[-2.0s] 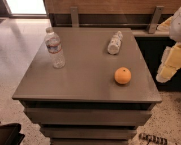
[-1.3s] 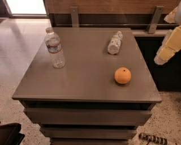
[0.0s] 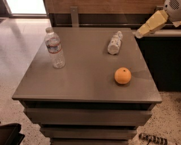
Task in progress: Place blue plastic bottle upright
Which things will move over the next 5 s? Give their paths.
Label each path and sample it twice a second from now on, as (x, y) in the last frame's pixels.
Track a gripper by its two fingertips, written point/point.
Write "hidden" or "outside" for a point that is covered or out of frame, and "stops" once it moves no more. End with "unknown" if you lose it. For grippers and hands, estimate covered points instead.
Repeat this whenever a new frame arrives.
robot gripper with yellow fingers: (137, 36)/(176, 26) (132, 26)/(172, 20) (128, 23)/(170, 18) (122, 21)/(163, 22) (117, 21)/(157, 25) (113, 23)/(153, 27) (112, 23)/(151, 29) (110, 24)/(148, 31) (109, 27)/(145, 34) (107, 30)/(142, 37) (106, 33)/(140, 39)

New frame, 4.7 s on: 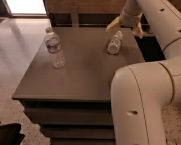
blue plastic bottle with white cap: (115, 43) (115, 43) (115, 43) (115, 43) (115, 43) (116, 43) (118, 42) (117, 42) (117, 42) (119, 39) (121, 35)
robot gripper with yellow fingers: (106, 31)/(141, 38) (105, 33)/(139, 40) (104, 36)/(138, 42) (104, 37)/(137, 42) (103, 39)/(136, 43) (105, 40)/(132, 44) (111, 43)/(124, 44) (110, 43)/(124, 44) (110, 43)/(124, 43) (112, 39)/(125, 40) (114, 35)/(127, 36)

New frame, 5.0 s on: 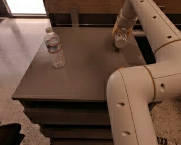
blue plastic bottle with white cap: (121, 35) (123, 28) (124, 23) (125, 19) (124, 18) (124, 15) (123, 12) (122, 13) (122, 11) (122, 10) (126, 9)
robot gripper with yellow fingers: (114, 35)/(127, 36) (115, 29)/(129, 28) (117, 24)/(130, 23) (118, 20)/(129, 19) (118, 19)/(128, 16) (117, 17)/(127, 14) (118, 15)/(127, 12) (118, 15)/(126, 11) (118, 14)/(126, 10) (119, 13)/(126, 9) (122, 12)/(129, 8)

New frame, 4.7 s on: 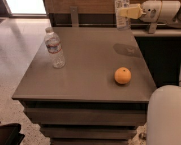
blue plastic bottle with white cap: (122, 10) (128, 9) (133, 8) (134, 8) (128, 12) (123, 14) (119, 16) (117, 18) (117, 21) (117, 24) (118, 27)
robot gripper with yellow fingers: (119, 12)/(126, 8) (124, 12)/(131, 7) (129, 12)/(136, 6) (131, 13)/(137, 7) (124, 17)/(132, 10) (118, 20)/(126, 12) (115, 22)/(123, 15) (113, 24)/(121, 17) (113, 26)/(121, 21) (114, 29)/(121, 24) (114, 32)/(121, 27)

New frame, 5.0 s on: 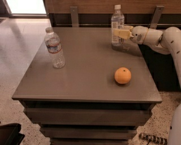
blue plastic bottle with white cap: (118, 27) (118, 28) (120, 28) (121, 27) (122, 26) (121, 27) (120, 28) (120, 29) (120, 30) (119, 31) (118, 31)
robot gripper with yellow fingers: (114, 32)/(121, 27) (115, 33)/(122, 28) (116, 32)/(123, 28) (117, 32)/(124, 27) (118, 32)/(125, 27) (117, 33)/(125, 27) (116, 34)/(124, 28) (115, 35)/(123, 29) (115, 36)/(123, 30) (115, 37)/(123, 30) (113, 37)/(121, 30)

